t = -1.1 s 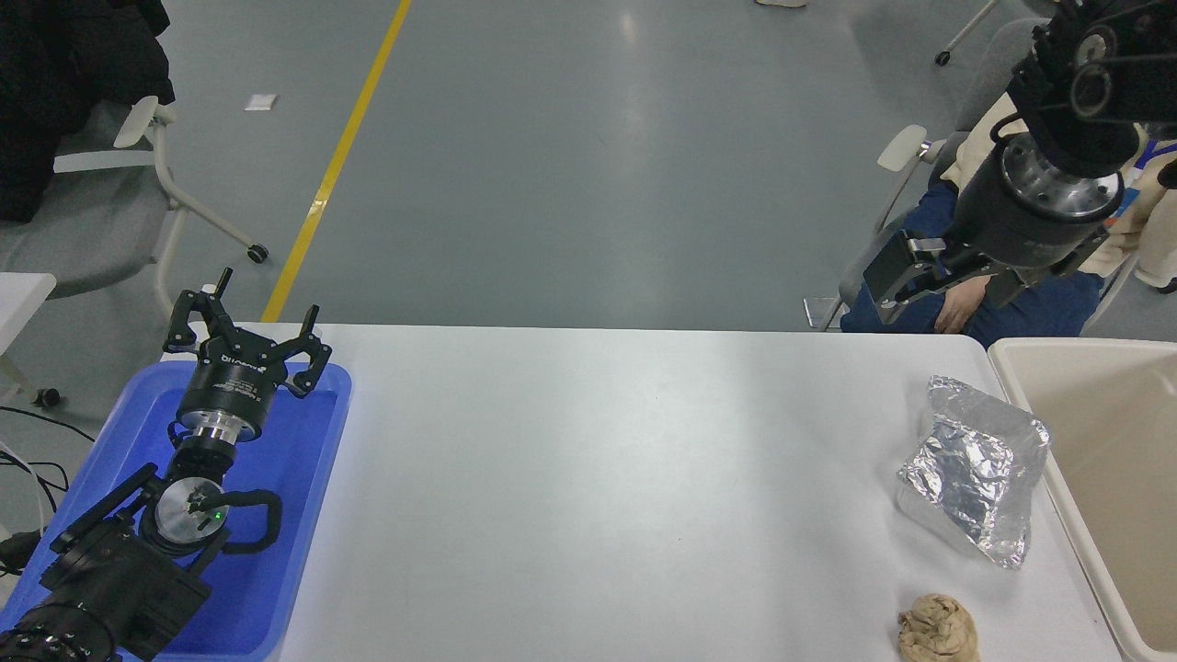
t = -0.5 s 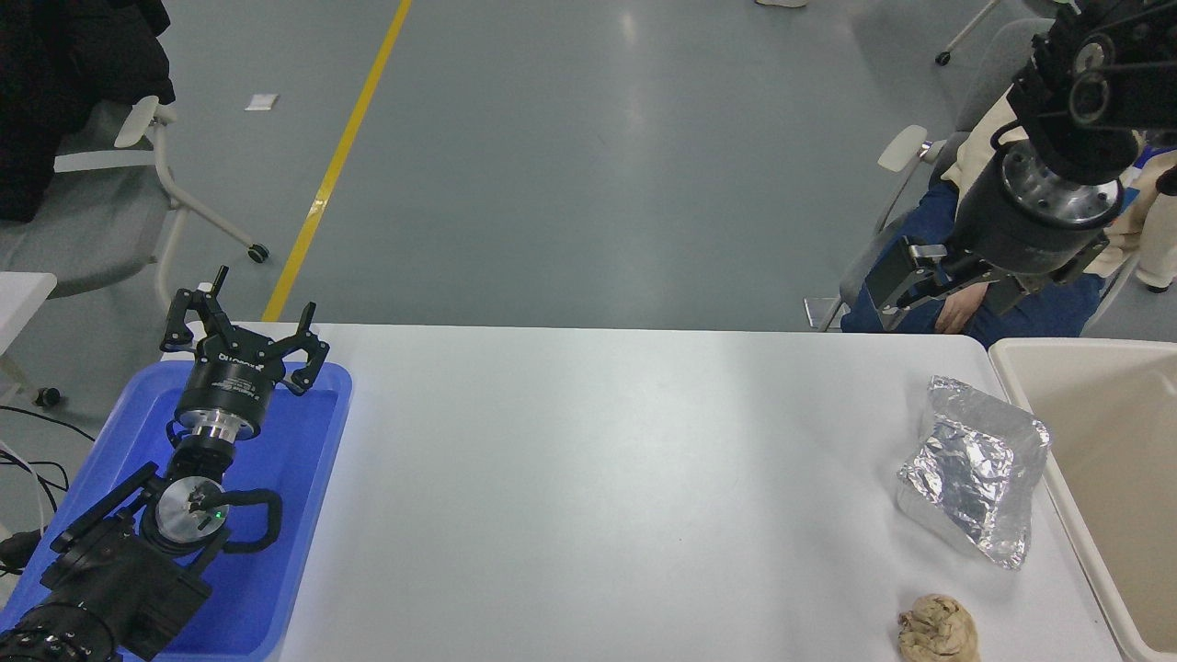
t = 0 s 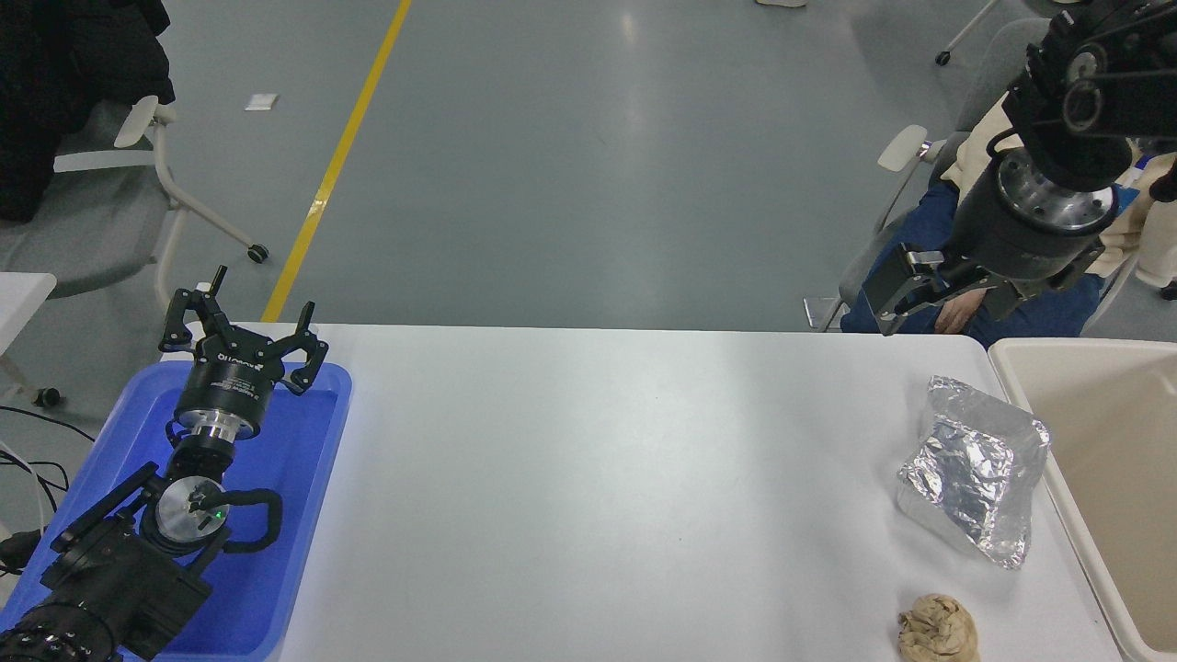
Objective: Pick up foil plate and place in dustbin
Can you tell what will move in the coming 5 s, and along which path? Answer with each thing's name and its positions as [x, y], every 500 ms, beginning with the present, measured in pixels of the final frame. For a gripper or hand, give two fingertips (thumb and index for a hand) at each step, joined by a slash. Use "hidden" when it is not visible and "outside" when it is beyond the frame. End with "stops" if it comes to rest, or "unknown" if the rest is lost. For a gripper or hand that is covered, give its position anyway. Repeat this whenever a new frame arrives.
silver foil plate: [975, 471] [975, 471] [975, 471] [975, 471] [975, 471] [975, 471] [977, 470] [979, 464] [962, 443] [927, 394] [924, 327]
yellow tennis ball: hidden hidden hidden hidden hidden hidden hidden [748, 3] [746, 61] [726, 73] [718, 74]
left hand: outside outside outside outside outside outside outside outside [757, 60]/[738, 81] [738, 79]/[719, 88] [731, 79]/[711, 91]
robot's right gripper: [896, 323]/[997, 308] [932, 331]/[1038, 317] [922, 347]/[1024, 340] [960, 388]/[1052, 408] [995, 436]/[1080, 467] [1010, 479]/[1084, 512] [1023, 505]/[1023, 505] [1015, 504]/[1015, 504] [1016, 481]/[1016, 481] [980, 419]/[980, 419] [979, 333]/[979, 333]

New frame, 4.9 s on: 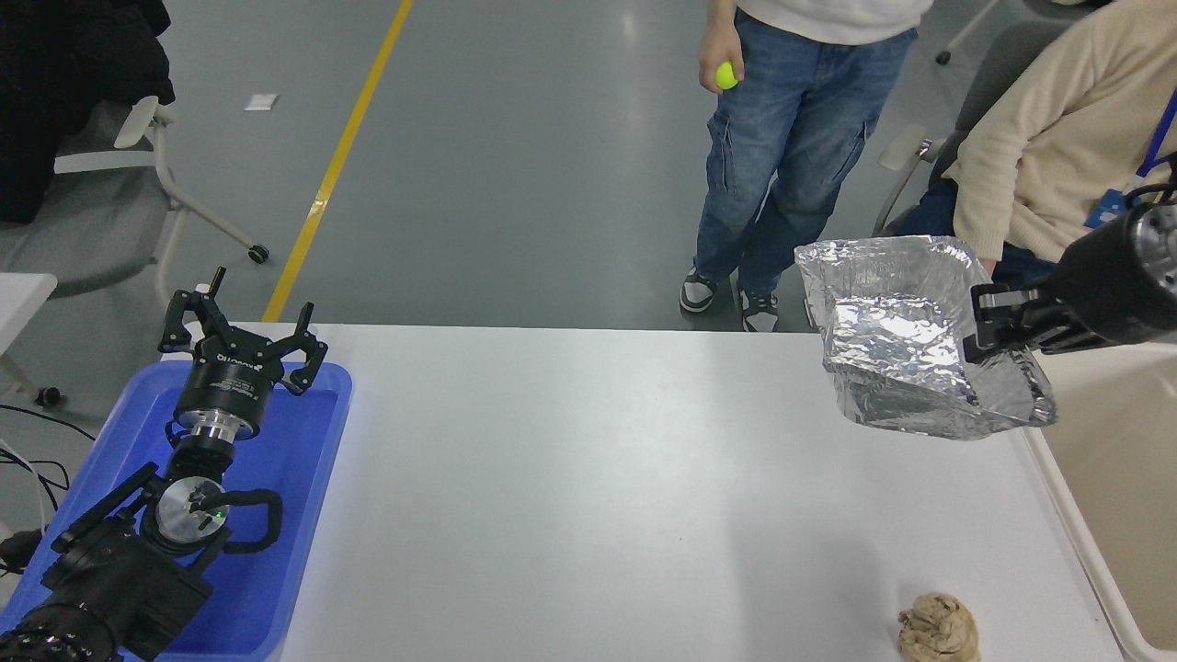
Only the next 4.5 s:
silver foil plate: [918, 338] [939, 300] [1088, 280] hidden [1172, 414] [1166, 486] [1168, 496] hidden hidden hidden
yellow tennis ball: [726, 75] [697, 72] [715, 78] [726, 78] [744, 85] [762, 94] [740, 85] [736, 77] [740, 77] [726, 71]
left hand: [739, 79]/[719, 92] [710, 77]/[692, 88] [728, 84]/[708, 96] [740, 83]/[720, 96] [759, 89]/[737, 104] [777, 96]/[757, 113] [753, 91]/[734, 102] [748, 86]/[727, 96] [752, 86]/[731, 96] [739, 78]/[720, 88]
robot's right gripper: [977, 354]/[977, 354] [999, 315]/[999, 315] [1146, 313]/[1146, 313] outside outside outside outside outside outside [1079, 479]/[1173, 517]

